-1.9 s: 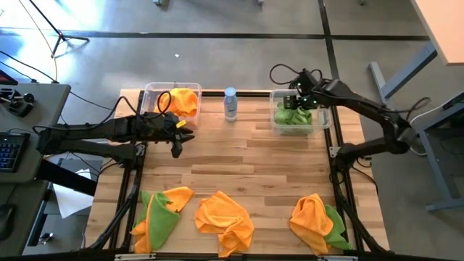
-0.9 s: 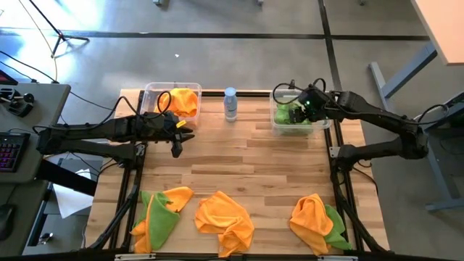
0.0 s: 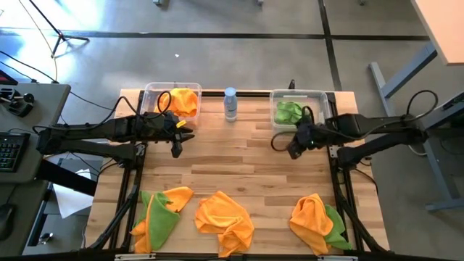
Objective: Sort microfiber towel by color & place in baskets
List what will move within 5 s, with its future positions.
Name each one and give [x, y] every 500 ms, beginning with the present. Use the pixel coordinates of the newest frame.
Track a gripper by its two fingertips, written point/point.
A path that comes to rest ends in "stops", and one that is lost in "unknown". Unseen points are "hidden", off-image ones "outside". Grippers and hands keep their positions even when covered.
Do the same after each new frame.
orange microfiber towel: [159, 217] [159, 217] [159, 217] [159, 217] [159, 217] [159, 217] [159, 217] [158, 217] [164, 203] [178, 181] [170, 149]
green microfiber towel: [159, 219] [159, 219] [159, 219] [159, 219] [159, 219] [159, 219] [159, 219] [159, 218] [169, 204] [185, 187] [188, 184]
robot's left gripper: [193, 131]/[194, 135] [193, 131]/[194, 135] [199, 138]/[200, 141] [194, 163]/[195, 164] [190, 182]/[191, 183] [177, 183]/[183, 190] [174, 193]/[182, 200] [174, 195]/[175, 196] [173, 176]/[173, 176] [180, 160]/[180, 160] [187, 154]/[187, 154]
robot's right gripper: [290, 144]/[294, 141] [290, 153]/[290, 153] [285, 166]/[286, 166] [287, 172]/[287, 172] [287, 172]/[287, 172] [287, 176]/[287, 176] [286, 175]/[286, 175] stops

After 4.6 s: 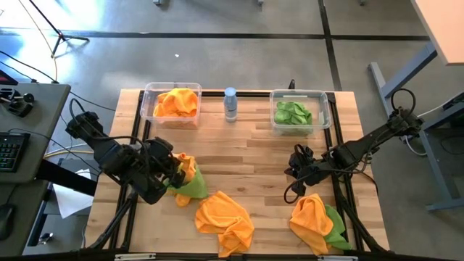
orange microfiber towel: [181, 176] [167, 143] [152, 109] [138, 75] [171, 82] [154, 86] [165, 94] [169, 99] [170, 104] [171, 103] [170, 99]
robot's left gripper: [182, 160]/[182, 160] [186, 147]/[186, 147] [156, 87]/[156, 87] [131, 45]/[131, 45] [157, 45]/[157, 45] [134, 44]/[134, 44] [161, 75]/[161, 75] [167, 95]/[167, 95] [176, 112]/[176, 112] [176, 111]/[181, 111] [173, 97]/[178, 97]
robot's right gripper: [285, 172]/[285, 172] [285, 172]/[285, 172] [283, 168]/[283, 168] [280, 156]/[280, 156] [275, 148]/[275, 148] stops

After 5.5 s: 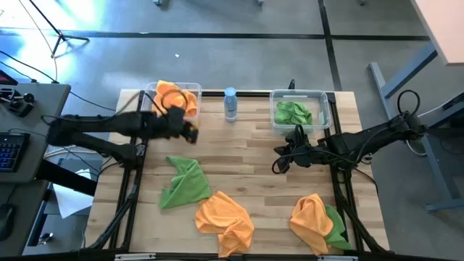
green microfiber towel: [186, 184] [186, 184] [186, 184] [185, 185] [185, 186] [195, 182] [221, 168] [243, 162] [250, 160] [251, 158] [265, 130]
robot's left gripper: [194, 125]/[195, 126] [201, 165]/[201, 165] [196, 180]/[196, 180] [192, 175]/[195, 177] [186, 176]/[191, 181] [193, 181]/[194, 181] [213, 160]/[213, 160] [245, 158]/[245, 158] [256, 153]/[256, 153] [245, 146]/[248, 150] [220, 140]/[223, 145]
robot's right gripper: [275, 150]/[275, 150] [275, 156]/[275, 156] [273, 170]/[273, 170] [273, 173]/[273, 173] [273, 173]/[273, 173] [273, 172]/[273, 172] [254, 170]/[256, 165] [249, 170]/[252, 154] [251, 163]/[254, 153] [253, 160]/[254, 157] [269, 132]/[269, 132]

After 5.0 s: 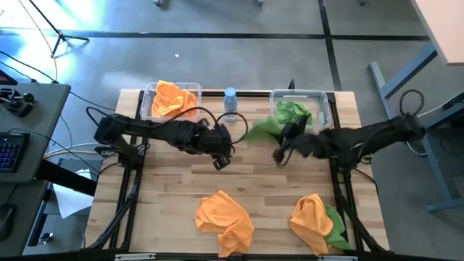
green microfiber towel: [265, 130] [286, 100] [291, 100] [293, 108] [293, 112] [291, 111] [292, 108] [292, 107] [294, 110] stops
robot's left gripper: [220, 140]/[223, 145] [200, 138]/[202, 142] [193, 132]/[195, 135] [194, 129]/[196, 133] [194, 130]/[196, 134] [195, 130]/[197, 133] [199, 126]/[201, 129] [201, 126]/[202, 129] [201, 126]/[202, 129] [204, 133]/[205, 136] [219, 149]/[220, 152]
robot's right gripper: [269, 132]/[269, 132] [294, 93]/[294, 93] [299, 102]/[299, 102] [297, 109]/[297, 109] [294, 120]/[295, 120] [290, 115]/[298, 113] [298, 97]/[305, 95] [296, 94]/[306, 93] [294, 96]/[306, 94] [297, 108]/[300, 107] [294, 134]/[294, 134]

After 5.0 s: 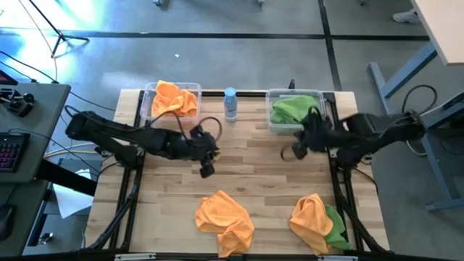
orange microfiber towel: [311, 222] [311, 222] [311, 222] [311, 222] [310, 221] [307, 218] [299, 211] [283, 198] [266, 185] [264, 186] [266, 191]
green microfiber towel: [332, 228] [332, 228] [332, 228] [332, 228] [332, 230] [328, 228] [315, 221] [289, 207] [264, 193] [262, 193] [265, 197]
robot's left gripper: [219, 149]/[220, 152] [238, 165]/[239, 168] [238, 175]/[239, 178] [238, 176]/[239, 179] [237, 180]/[238, 183] [239, 173]/[240, 176] [242, 166]/[242, 176] [237, 148]/[239, 163] [230, 149]/[231, 164] [213, 155]/[216, 167] [208, 155]/[211, 168]
robot's right gripper: [294, 134]/[294, 134] [302, 169]/[302, 169] [317, 200]/[322, 195] [315, 214]/[326, 205] [316, 219]/[324, 213] [321, 215]/[322, 215] [289, 187]/[289, 187] [279, 172]/[279, 172] [284, 184]/[287, 183] [274, 198]/[278, 196] [272, 190]/[275, 188]

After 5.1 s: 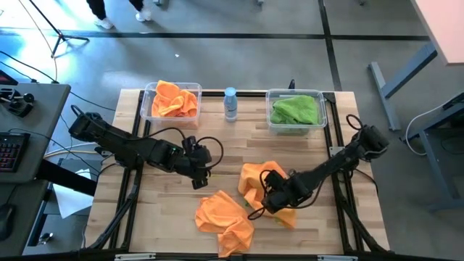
orange microfiber towel: [266, 192] [266, 192] [266, 192] [266, 187] [266, 180] [265, 173] [271, 181] [277, 191] [279, 194] [282, 196] [284, 196]
green microfiber towel: [266, 198] [266, 198] [266, 198] [263, 193] [260, 188] [257, 182] [253, 184] [249, 188] stops
robot's left gripper: [208, 155]/[211, 167] [208, 155]/[211, 167] [208, 156]/[211, 168] [209, 157]/[212, 169] [209, 157]/[212, 169] [209, 157]/[212, 169] [209, 157]/[212, 170] [209, 158]/[212, 170] [209, 158]/[212, 170] [210, 166]/[211, 179] [199, 162]/[199, 175]
robot's right gripper: [272, 192]/[275, 189] [273, 182]/[273, 182] [270, 184]/[273, 181] [274, 190]/[280, 183] [275, 191]/[276, 190] [276, 174]/[276, 174] [276, 171]/[276, 171] [296, 193]/[297, 192] [287, 196]/[295, 190] [253, 194]/[260, 186] [246, 188]/[253, 181]

